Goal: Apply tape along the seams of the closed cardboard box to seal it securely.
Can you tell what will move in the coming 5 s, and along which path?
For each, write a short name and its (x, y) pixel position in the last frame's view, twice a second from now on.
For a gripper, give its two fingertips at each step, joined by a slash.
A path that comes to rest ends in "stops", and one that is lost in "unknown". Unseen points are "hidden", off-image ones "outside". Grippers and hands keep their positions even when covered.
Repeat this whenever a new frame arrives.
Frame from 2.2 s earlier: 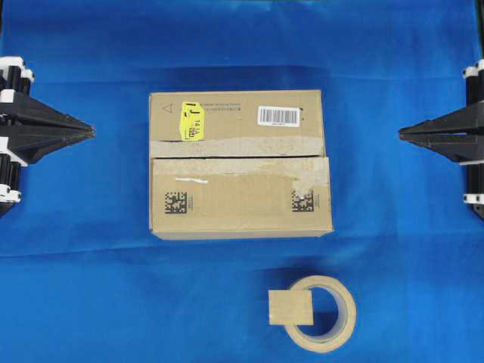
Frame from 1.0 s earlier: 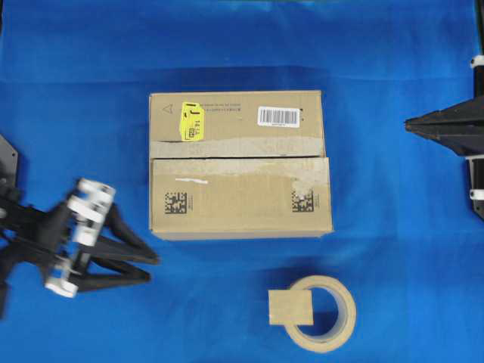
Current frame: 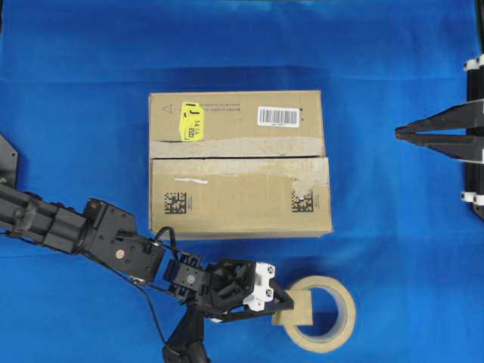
square piece of tan tape: (291, 307) (290, 307) (287, 302) (283, 296) (281, 273) (277, 185) (252, 164) (242, 158) stops
left gripper: (293, 302)/(293, 306) (286, 298)/(286, 303) (281, 292)/(281, 296) (277, 286)/(277, 290) (273, 262)/(273, 266) (267, 175)/(267, 179) (238, 155)/(238, 160) (227, 150)/(228, 156) stops
right gripper: (395, 131)/(395, 135) (391, 132)/(391, 137) (390, 133)/(390, 138) (389, 133)/(389, 138) (388, 134)/(388, 139) (384, 137)/(384, 141) (376, 140)/(376, 144) (367, 143)/(367, 148) (310, 137)/(310, 155) (245, 131)/(245, 162) (236, 150)/(236, 166)

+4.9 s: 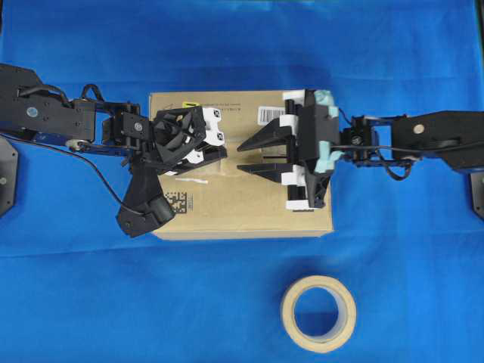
square piece of tan tape: (241, 157) (241, 157) (238, 157) (235, 156) (230, 154) stops
left gripper: (225, 150)/(227, 156) (225, 150)/(226, 156) (234, 143)/(233, 152) (242, 138)/(238, 149) (241, 137)/(238, 148) (239, 136)/(236, 148) (237, 136)/(234, 148) (230, 128)/(227, 143) (229, 133)/(219, 151) (235, 148)/(228, 158) (235, 152)/(235, 156)
right gripper: (237, 150)/(237, 166) (235, 150)/(235, 164) (236, 148)/(235, 163) (236, 147)/(235, 162) (236, 146)/(234, 160) (236, 145)/(235, 160) (236, 145)/(235, 161) (236, 145)/(236, 161) (245, 138)/(245, 146) (239, 132)/(239, 136) (225, 136)/(225, 140)

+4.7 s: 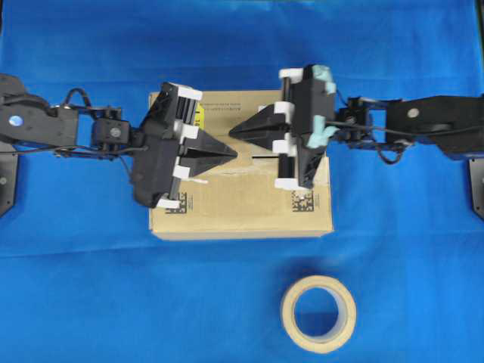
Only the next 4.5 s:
left gripper: (237, 153)/(237, 156) (234, 152)/(234, 156) (223, 144)/(223, 148) (236, 155)/(236, 158) (245, 164)/(244, 168) (235, 163)/(235, 168) (216, 158)/(216, 161) (222, 167)/(222, 170) (157, 153)/(157, 157) (98, 158)/(98, 162)
right gripper: (229, 132)/(229, 135) (222, 140)/(222, 144) (231, 144)/(231, 147) (242, 139)/(242, 143) (226, 144)/(226, 148) (225, 153)/(225, 157) (243, 161)/(243, 165) (259, 162)/(259, 166) (335, 142)/(335, 146) (390, 152)/(390, 156)

